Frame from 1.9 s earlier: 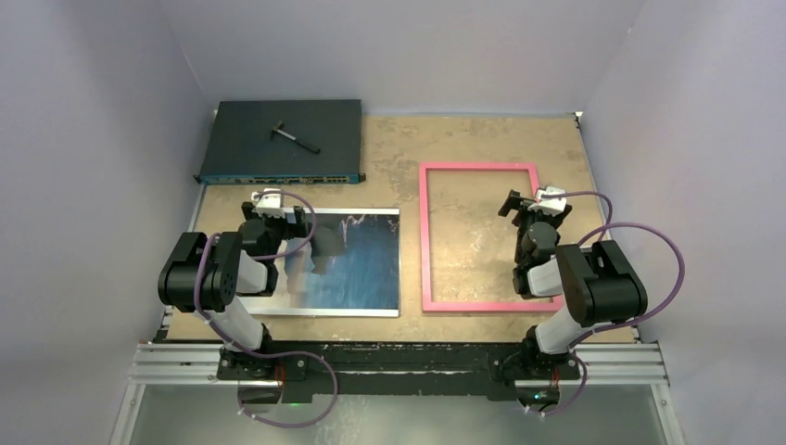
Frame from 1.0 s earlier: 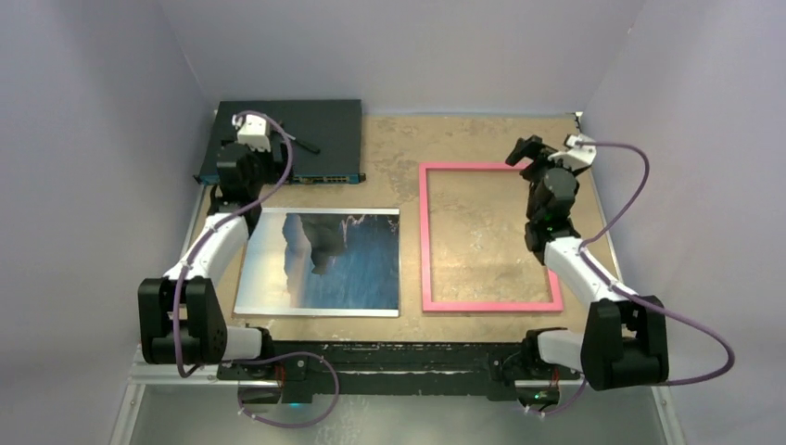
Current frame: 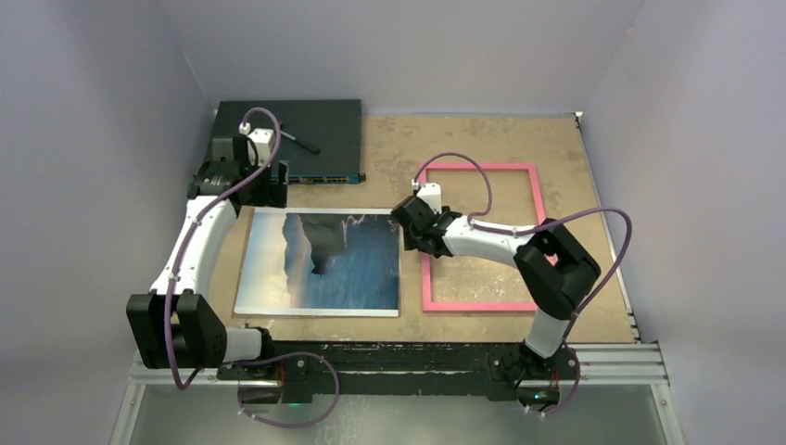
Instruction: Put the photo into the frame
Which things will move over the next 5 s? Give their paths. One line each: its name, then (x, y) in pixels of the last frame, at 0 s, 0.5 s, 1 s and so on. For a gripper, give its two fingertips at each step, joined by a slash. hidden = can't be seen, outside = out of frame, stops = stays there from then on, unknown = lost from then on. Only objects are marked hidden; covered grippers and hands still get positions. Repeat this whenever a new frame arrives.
pink wooden picture frame: (485, 235) (485, 235) (457, 218) (427, 184) (403, 192) (408, 196) (417, 191) (423, 186) (434, 180) (443, 178) (439, 185)
robot's left gripper: (251, 195)/(285, 198) (250, 191)/(284, 195) (253, 187)/(287, 191) (269, 189)/(303, 192) (297, 171)/(329, 176) (340, 148)/(372, 157) (355, 133)/(389, 141) (362, 129)/(396, 137) (365, 126)/(399, 135) (360, 129)/(394, 138) (329, 149)/(362, 157)
robot's right gripper: (417, 239)/(440, 237) (421, 238)/(429, 238) (399, 218)/(406, 218) (383, 163)/(388, 165) (378, 174)/(381, 178) (394, 164)/(396, 168) (402, 153)/(408, 165) (401, 145)/(420, 154) (424, 133)/(447, 135) (451, 136)/(462, 136) (479, 154)/(487, 155)

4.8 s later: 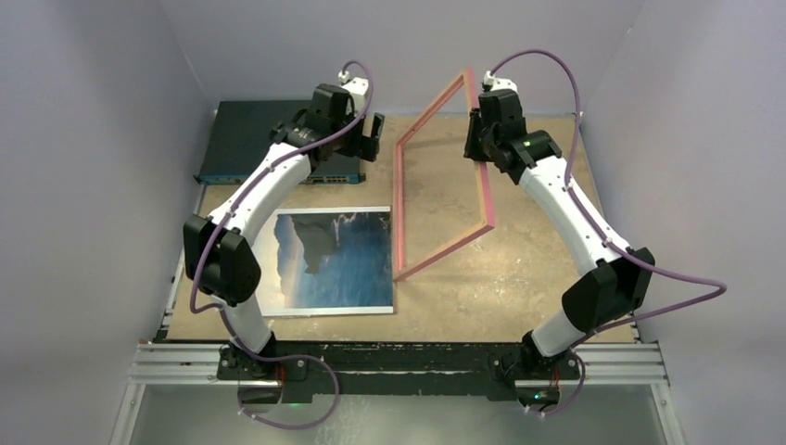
pink wooden picture frame: (438, 181) (440, 194) (442, 204) (444, 209) (448, 211) (455, 213) (462, 215) (463, 216) (472, 219) (481, 222) (481, 222)
seascape photo: (316, 261) (293, 257) (280, 254) stops
clear plastic sheet: (316, 261) (293, 257) (280, 254) stops
robot's left gripper: (344, 139)/(377, 149) (323, 170)/(355, 181) (338, 195)/(365, 209) (352, 205)/(370, 217) (370, 220)/(383, 231) (387, 240)/(397, 251) (391, 244)/(408, 262) (291, 171)/(322, 185) (187, 207)/(222, 214) (160, 227)/(185, 233) (169, 251)/(185, 253)
robot's right gripper: (469, 147)/(478, 148) (502, 195)/(509, 195) (500, 213)/(507, 212) (500, 221)/(523, 219) (489, 209)/(521, 211) (457, 172)/(491, 175) (436, 186)/(466, 188) (393, 196)/(417, 194) (414, 210)/(425, 210) (408, 205)/(435, 204) (366, 219)/(393, 216)

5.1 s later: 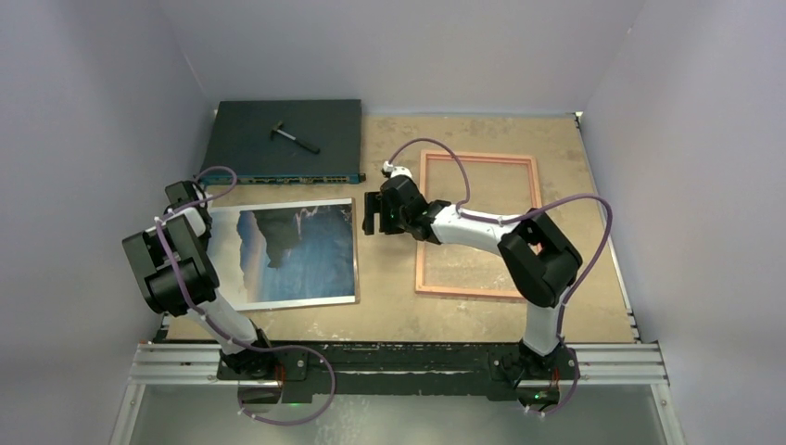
seascape photo: (279, 254) (279, 254) (291, 253) (297, 253) (297, 254) (297, 254) (296, 254) (295, 254) (297, 255) stops
clear plastic sheet: (279, 254) (279, 254) (291, 253) (297, 253) (297, 254) (297, 254) (296, 254) (295, 254) (297, 254) (303, 254) (308, 248)
robot's left gripper: (174, 254)/(190, 256) (183, 250)/(199, 252) (203, 242)/(217, 244) (215, 239)/(224, 241) (219, 240)/(225, 241) (220, 240)/(225, 241) (221, 241)/(225, 242) (223, 241)/(227, 242) (225, 242)/(230, 243) (220, 240)/(225, 241) (216, 241)/(220, 242)
robot's right gripper: (364, 226)/(391, 223) (365, 239)/(391, 239) (361, 237)/(387, 239) (355, 236)/(379, 241) (353, 236)/(376, 242) (351, 238)/(375, 242) (339, 230)/(360, 232) (331, 242)/(346, 246) (346, 235)/(350, 236) (358, 235)/(360, 236) (361, 234)/(363, 236)

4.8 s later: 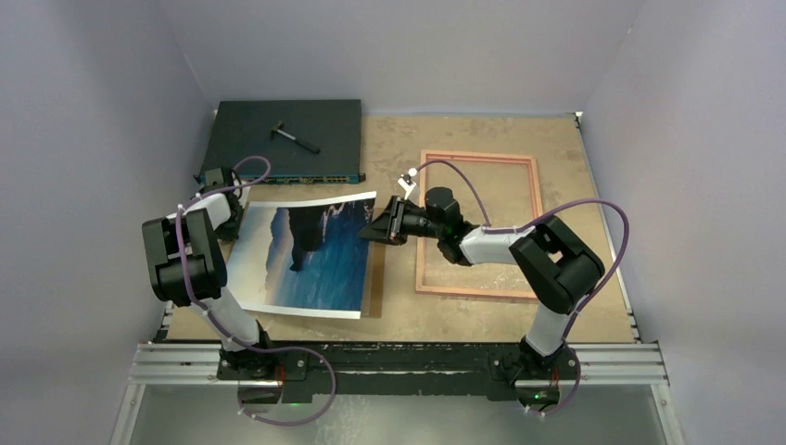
seascape photo: (303, 256) (302, 252) (300, 249) (301, 247) (315, 256) (328, 265) stops
brown backing board: (307, 258) (308, 258) (309, 258) (311, 259) (318, 261) (325, 263) stops
clear plastic sheet: (303, 253) (316, 238) (329, 223) (347, 202) (386, 155) (425, 107) (417, 81) (394, 92) (386, 108) (369, 121) (349, 124)
robot's left gripper: (217, 241)/(221, 242) (216, 240)/(220, 241) (217, 241)/(221, 241) (229, 237)/(232, 238) (231, 222)/(252, 228) (276, 157)/(304, 157) (320, 149)/(335, 132) (324, 141)/(334, 118) (309, 130)/(318, 104) (292, 117)/(300, 90) (273, 99)/(279, 74)
robot's right gripper: (359, 233)/(361, 235) (364, 230)/(365, 231) (374, 227)/(374, 227) (412, 179)/(412, 179) (470, 128)/(470, 128) (472, 95)/(472, 95) (448, 66)/(448, 66) (419, 83)/(419, 83) (425, 104)/(425, 104) (413, 124)/(413, 124) (397, 155)/(397, 155)

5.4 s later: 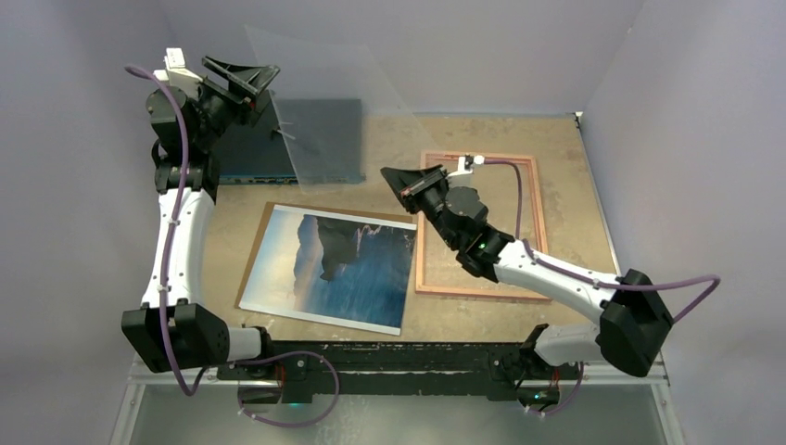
clear plastic sheet: (340, 113) (345, 108) (351, 100) (354, 86) (355, 84) (327, 108) (300, 138) (301, 209) (306, 263) stops
robot's left gripper: (272, 89)/(275, 67) (268, 91)/(274, 76) (273, 91)/(275, 86) (280, 79)/(280, 73) (285, 75)/(285, 75) (277, 54)/(278, 54) (277, 62)/(278, 62) (302, 121)/(302, 121) (316, 190)/(317, 190) (244, 201)/(255, 207) (215, 272)/(223, 279)
robot's right gripper: (383, 170)/(383, 170) (385, 164)/(385, 164) (383, 160)/(383, 160) (380, 163)/(380, 163) (387, 166)/(388, 165) (383, 206)/(394, 200) (407, 214)/(416, 201) (398, 159)/(417, 113) (372, 198)/(388, 168) (361, 218)/(382, 202) (334, 208)/(352, 194)

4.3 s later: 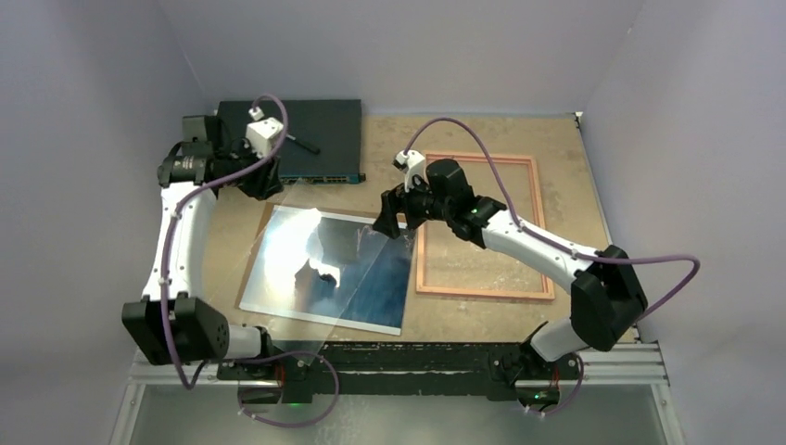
clear plastic sheet: (306, 266) (307, 266) (308, 266) (308, 266) (308, 267) (307, 268) (307, 260) (365, 224) (426, 206) (448, 224) (453, 232)
robot's left gripper: (274, 180)/(283, 187) (217, 254)/(226, 261) (209, 298)/(217, 307) (204, 302)/(212, 313) (192, 293)/(201, 303) (191, 291)/(199, 301) (195, 286)/(207, 297) (201, 207)/(229, 227) (263, 201)/(287, 222) (291, 204)/(313, 226) (304, 206)/(324, 228)
robot's right gripper: (374, 225)/(395, 209) (336, 203)/(355, 188) (332, 208)/(350, 196) (331, 212)/(349, 200) (326, 213)/(337, 204) (325, 209)/(328, 206) (331, 211)/(331, 211) (403, 162)/(403, 162) (522, 183)/(522, 183) (508, 245)/(514, 252) (498, 254)/(518, 271)

